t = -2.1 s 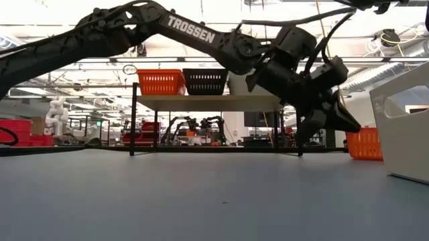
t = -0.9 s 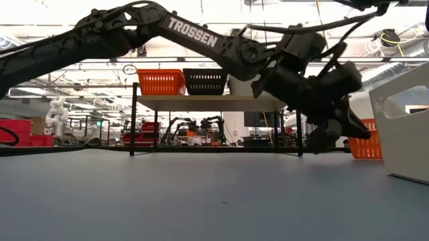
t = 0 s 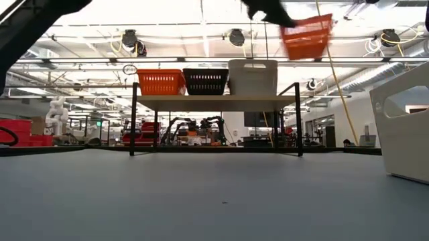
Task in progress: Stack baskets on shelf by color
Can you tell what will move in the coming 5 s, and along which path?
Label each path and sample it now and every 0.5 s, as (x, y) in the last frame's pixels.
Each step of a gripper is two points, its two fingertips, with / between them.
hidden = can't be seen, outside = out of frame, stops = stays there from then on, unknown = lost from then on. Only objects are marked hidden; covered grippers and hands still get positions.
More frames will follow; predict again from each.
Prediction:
orange slotted basket: (306, 37) (223, 36) (174, 55) (157, 65) (165, 74) (167, 80) (166, 80) (165, 81) stops
left black gripper: (294, 27)/(296, 25) (215, 22)/(218, 20) (166, 42)/(169, 41) (146, 58)/(149, 56) (156, 67)/(159, 65) (159, 72)/(162, 70) (164, 71)/(167, 69) (175, 68)/(180, 66) (187, 66)/(193, 63) (194, 89)/(197, 87) (194, 86)/(196, 84)

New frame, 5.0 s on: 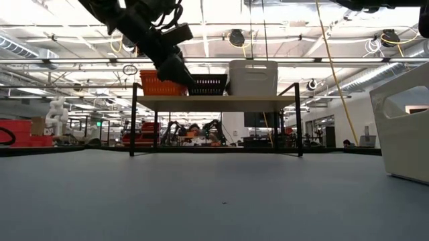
black slotted basket: hidden hidden hidden hidden hidden hidden hidden (385, 126) (365, 140) (363, 144) (364, 144)
white plastic bin with handles: (414, 125) (414, 125) (414, 125) (414, 125) (421, 125) stops
left black gripper: (194, 86)/(196, 84) (205, 72)/(208, 66) (272, 63)/(275, 56) (379, 67)/(382, 61) (428, 112)/(428, 102) (428, 132)/(428, 120) (426, 126)/(427, 120) (368, 120)/(371, 118) (342, 130)/(344, 128) (359, 132)/(363, 130) (350, 120)/(355, 116)

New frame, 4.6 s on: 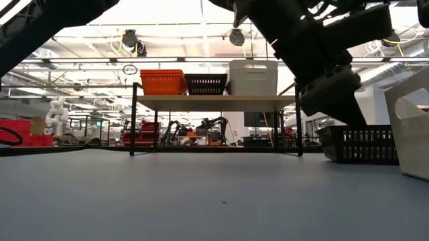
black slotted basket: (364, 144) (364, 144) (364, 144) (364, 144) (364, 144) (364, 144) (365, 144) (371, 144) (379, 144) (379, 129) (350, 94)
left black gripper: (365, 132)/(368, 130) (347, 117)/(352, 113) (329, 103)/(336, 96) (318, 92)/(325, 85) (320, 88)/(323, 82) (316, 100)/(320, 94) (315, 133)/(326, 127) (325, 136)/(333, 127) (342, 141)/(348, 131) (357, 137)/(360, 133) (349, 105)/(351, 100)

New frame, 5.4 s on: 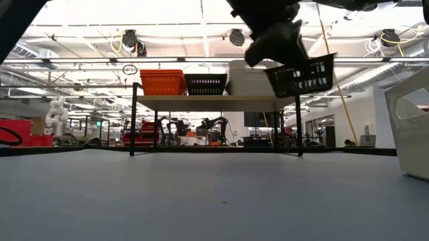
black slotted basket: (300, 76) (262, 43) (220, 7) (206, 46) (204, 63) (204, 75) (204, 82) stops
left black gripper: (308, 74)/(310, 71) (267, 38)/(271, 35) outside (208, 46)/(212, 45) (215, 47)/(217, 44) (224, 49)/(222, 42) (276, 48)/(276, 38) (392, 43)/(400, 31) (393, 51)/(400, 42) (390, 47)/(401, 33) (394, 35)/(415, 17)

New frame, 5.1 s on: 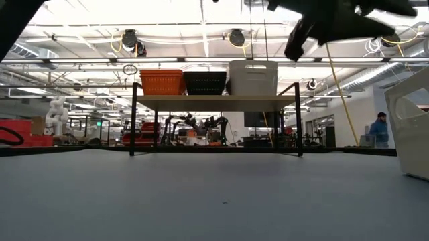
white plastic bin with handles: (423, 125) (423, 125) (422, 125) (417, 125) (344, 117) (330, 115) (330, 115) (327, 116) (324, 91) (306, 33) (268, 3)
left black gripper: (395, 32)/(418, 14) (394, 62)/(426, 46) (373, 102)/(396, 87) (371, 104)/(391, 89) (299, 73)/(314, 62) outside outside outside (295, 70)/(308, 60) outside outside

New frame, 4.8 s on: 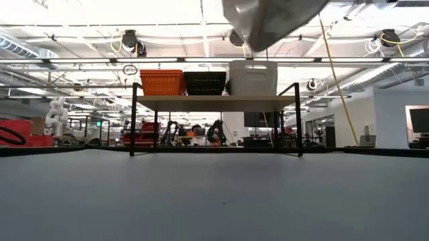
white plastic bin with handles: (276, 3) (255, 1) (244, 12) (246, 35) (248, 34) (247, 38) (243, 47) (246, 55) (251, 63) stops
left black gripper: outside outside outside (245, 38)/(248, 35) (246, 38)/(249, 34) (246, 41)/(248, 38) (239, 50)/(242, 46) (237, 45)/(240, 41) (235, 36)/(239, 33) (241, 42)/(246, 37) (199, 24)/(201, 14)

